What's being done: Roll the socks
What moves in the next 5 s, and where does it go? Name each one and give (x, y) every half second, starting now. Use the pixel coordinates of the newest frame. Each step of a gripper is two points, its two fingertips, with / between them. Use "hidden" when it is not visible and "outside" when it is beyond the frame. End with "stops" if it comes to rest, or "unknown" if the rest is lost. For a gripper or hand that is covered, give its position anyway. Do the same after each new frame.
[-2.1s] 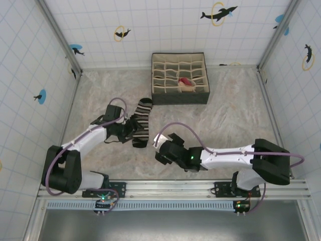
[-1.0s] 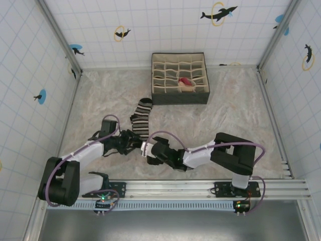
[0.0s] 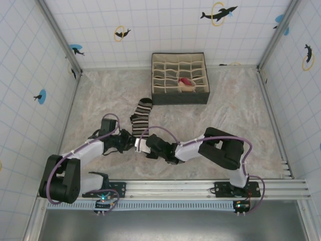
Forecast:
black and beige striped socks: (141, 122) (140, 118) (139, 114) (138, 112) (139, 112) (139, 112) (139, 112) (139, 112) (140, 114) (142, 120) (143, 124)
robot's left gripper: (136, 143)/(138, 139) (129, 139)/(134, 131) (125, 140)/(132, 133) (125, 143)/(131, 137) (122, 134)/(128, 129) (126, 127)/(131, 123) (127, 130)/(132, 125) (129, 128)/(131, 126) (132, 130)/(133, 130) (136, 139)/(137, 138) (134, 143)/(135, 143)
robot's right gripper: (144, 146)/(145, 142) (142, 140)/(142, 140) (140, 136)/(140, 135) (136, 129)/(137, 129) (138, 130)/(138, 130) (138, 130)/(139, 130) (138, 130)/(139, 130) (138, 130)/(138, 130) (134, 127)/(140, 123) (145, 141)/(151, 131) (142, 152)/(144, 142)

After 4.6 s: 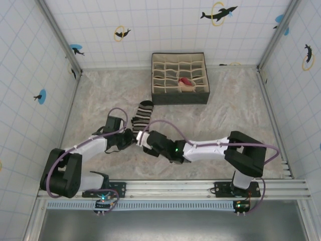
robot's left gripper: (136, 140)/(136, 139) (134, 144)/(135, 143) (135, 145)/(135, 145) (134, 146)/(135, 145) (131, 145)/(134, 143) (120, 144)/(127, 137) (123, 140)/(129, 133) (127, 140)/(133, 134) (131, 137)/(135, 133) (132, 136)/(135, 133) (133, 133)/(134, 133)
robot's right gripper: (144, 144)/(149, 133) (143, 154)/(144, 144) (142, 152)/(142, 144) (143, 149)/(143, 146) (141, 146)/(141, 145) (139, 142)/(139, 141) (139, 140)/(139, 140) (140, 138)/(141, 139) (140, 138)/(141, 138) (140, 137)/(141, 137) (138, 132)/(142, 134)

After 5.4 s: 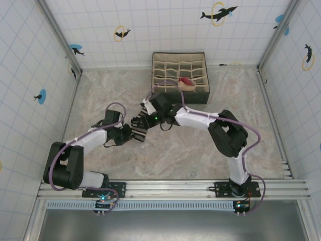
robot's left gripper: (133, 137)/(133, 136) (132, 139)/(133, 138) (133, 140)/(133, 140) (133, 141)/(134, 140) (130, 141)/(135, 137) (120, 138)/(129, 132) (118, 138)/(125, 130) (124, 140)/(129, 133) (128, 137)/(133, 131) (132, 134)/(136, 130) (134, 131)/(134, 130)
robot's right gripper: (138, 125)/(145, 122) (142, 148)/(147, 138) (142, 150)/(144, 140) (138, 146)/(140, 138) (139, 141)/(140, 140) (136, 142)/(136, 141) (138, 137)/(139, 136) (139, 135)/(139, 135) (140, 134)/(140, 134) (140, 134)/(140, 134) (139, 132)/(143, 133)

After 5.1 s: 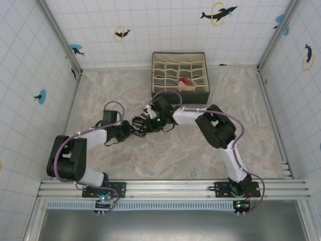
black and beige striped socks: (144, 120) (146, 126) (147, 127) (147, 128) (145, 126) (146, 124) stops
robot's left gripper: (134, 131)/(134, 131) (132, 137)/(133, 136) (133, 138)/(134, 138) (134, 139)/(134, 138) (127, 141)/(135, 133) (118, 138)/(128, 128) (123, 141)/(129, 132) (129, 135)/(134, 130) (133, 134)/(137, 129) (136, 130)/(137, 129) (134, 131)/(135, 130)
robot's right gripper: (139, 132)/(144, 132) (136, 139)/(142, 132) (138, 149)/(141, 139) (140, 145)/(142, 137) (141, 141)/(142, 140) (141, 139)/(142, 138) (141, 137)/(142, 136) (142, 135)/(142, 135) (142, 135)/(143, 135) (142, 134)/(143, 134) (143, 131)/(148, 131)

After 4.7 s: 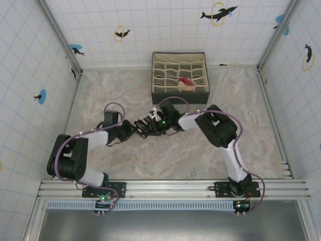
robot's left gripper: (136, 130)/(136, 129) (133, 132)/(134, 131) (132, 134)/(133, 133) (132, 135)/(134, 134) (132, 135)/(133, 134) (124, 136)/(131, 129) (118, 136)/(125, 128) (124, 135)/(130, 127) (133, 131)/(139, 125) (136, 132)/(142, 127) (140, 128)/(144, 125)
robot's right gripper: (142, 133)/(145, 134) (141, 132)/(148, 129) (138, 147)/(144, 136) (138, 145)/(141, 136) (140, 139)/(140, 137) (138, 139)/(139, 138) (141, 133)/(142, 132) (143, 132)/(144, 132) (145, 132)/(146, 132) (148, 131)/(149, 132) (149, 131)/(150, 132)

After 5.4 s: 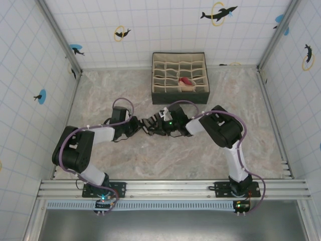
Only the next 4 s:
black and beige striped socks: (153, 124) (150, 126) (148, 128) (146, 129) (144, 128) (143, 127) (143, 126) (145, 124) (148, 125)
robot's left gripper: (142, 125)/(143, 125) (138, 127)/(138, 127) (136, 132)/(136, 131) (135, 134)/(135, 133) (134, 133)/(134, 132) (126, 134)/(134, 126) (121, 132)/(129, 124) (127, 133)/(133, 126) (137, 130)/(142, 124)
robot's right gripper: (148, 129)/(151, 131) (149, 129)/(155, 129) (142, 142)/(148, 135) (142, 145)/(145, 137) (142, 139)/(142, 139) (140, 139)/(140, 139) (143, 134)/(144, 134) (146, 132)/(146, 132) (146, 131)/(146, 131)

